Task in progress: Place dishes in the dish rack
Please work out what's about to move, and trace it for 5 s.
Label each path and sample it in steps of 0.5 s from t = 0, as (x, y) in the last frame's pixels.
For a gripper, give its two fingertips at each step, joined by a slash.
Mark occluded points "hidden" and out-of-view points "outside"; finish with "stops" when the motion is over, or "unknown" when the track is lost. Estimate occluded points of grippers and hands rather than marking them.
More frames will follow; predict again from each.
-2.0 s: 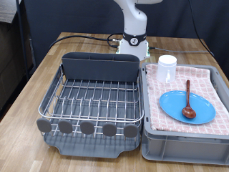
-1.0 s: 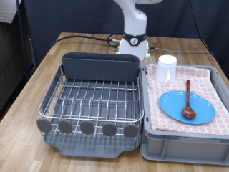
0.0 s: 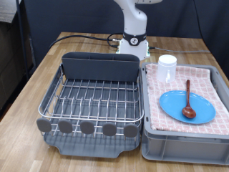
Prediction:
gripper: outside (198, 10)/(227, 14) (188, 41)/(216, 45) (186, 46)/(214, 51) (189, 57)/(216, 64) (189, 65)/(216, 71) (182, 71)/(206, 76) (178, 78)/(203, 82) (179, 86)/(203, 90) (178, 93)/(202, 97) (177, 94)/(200, 99)

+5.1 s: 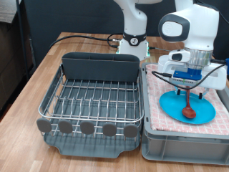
brown wooden spoon: (188, 101) (188, 101) (188, 98) (187, 86) (182, 73) (172, 63) (155, 54) (145, 44) (140, 42) (132, 42) (127, 44)
gripper: (176, 94)/(200, 99) (184, 96)/(191, 98) (186, 96)/(189, 96) (188, 83)/(191, 84) (182, 65)/(185, 66) (175, 62)/(178, 63) (158, 51)/(160, 52) (149, 41)/(150, 42) (143, 41)/(144, 42) (135, 40)/(135, 41) (129, 43)/(129, 44)

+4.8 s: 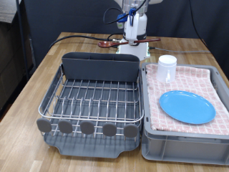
brown wooden spoon: (128, 43) (127, 45) (126, 46) (121, 48) (116, 49) (112, 52) (109, 57) (107, 60) stops
gripper: (131, 42)/(130, 43) (129, 44)/(129, 45) (129, 45)/(129, 45) (121, 45)/(121, 46) (116, 47)/(116, 48) (116, 50)/(116, 51) (115, 51)/(115, 52) (116, 46)/(115, 52) (123, 33)/(123, 41) (143, 25)/(155, 32) (150, 25)/(165, 32)

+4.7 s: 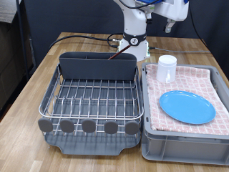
gripper: (149, 24)/(164, 31) (152, 27)/(170, 33) (163, 35)/(185, 42) (172, 54)/(197, 59) (165, 67)/(188, 70) (163, 68)/(186, 70) (163, 75)/(186, 77) (162, 80)/(184, 82) (160, 84)/(182, 86) (160, 86)/(182, 87) (161, 88)/(183, 89)

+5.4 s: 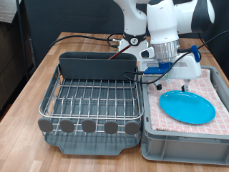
blue oval plate: (187, 107) (187, 107) (187, 107) (189, 107) (195, 109) (199, 109) (198, 110) (192, 106) (185, 99) (175, 82) (160, 69)
gripper: (161, 89)/(183, 91) (161, 92)/(183, 93) (162, 94)/(184, 94) (164, 95)/(183, 94) (168, 94)/(178, 94) (173, 94)/(174, 94) (172, 95)/(173, 95) (168, 92)/(169, 92) (162, 80)/(163, 80) (156, 58)/(156, 58) (152, 50)/(153, 50)

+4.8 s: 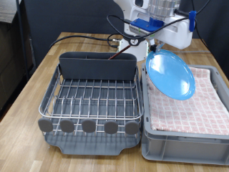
blue oval plate: (170, 75) (146, 60) (126, 51) (112, 50) (94, 51) (74, 60) (76, 62) (73, 64) (72, 65) (69, 65) (68, 68)
gripper: (153, 51)/(153, 51) (145, 36)/(145, 36) (113, 21)/(114, 21) (108, 19)/(108, 20) (87, 20)/(87, 21) (67, 31)/(67, 32) (68, 35)/(68, 35) (67, 35)/(67, 36) (67, 36)/(67, 37) (65, 36)/(65, 37) (63, 39)/(63, 40)

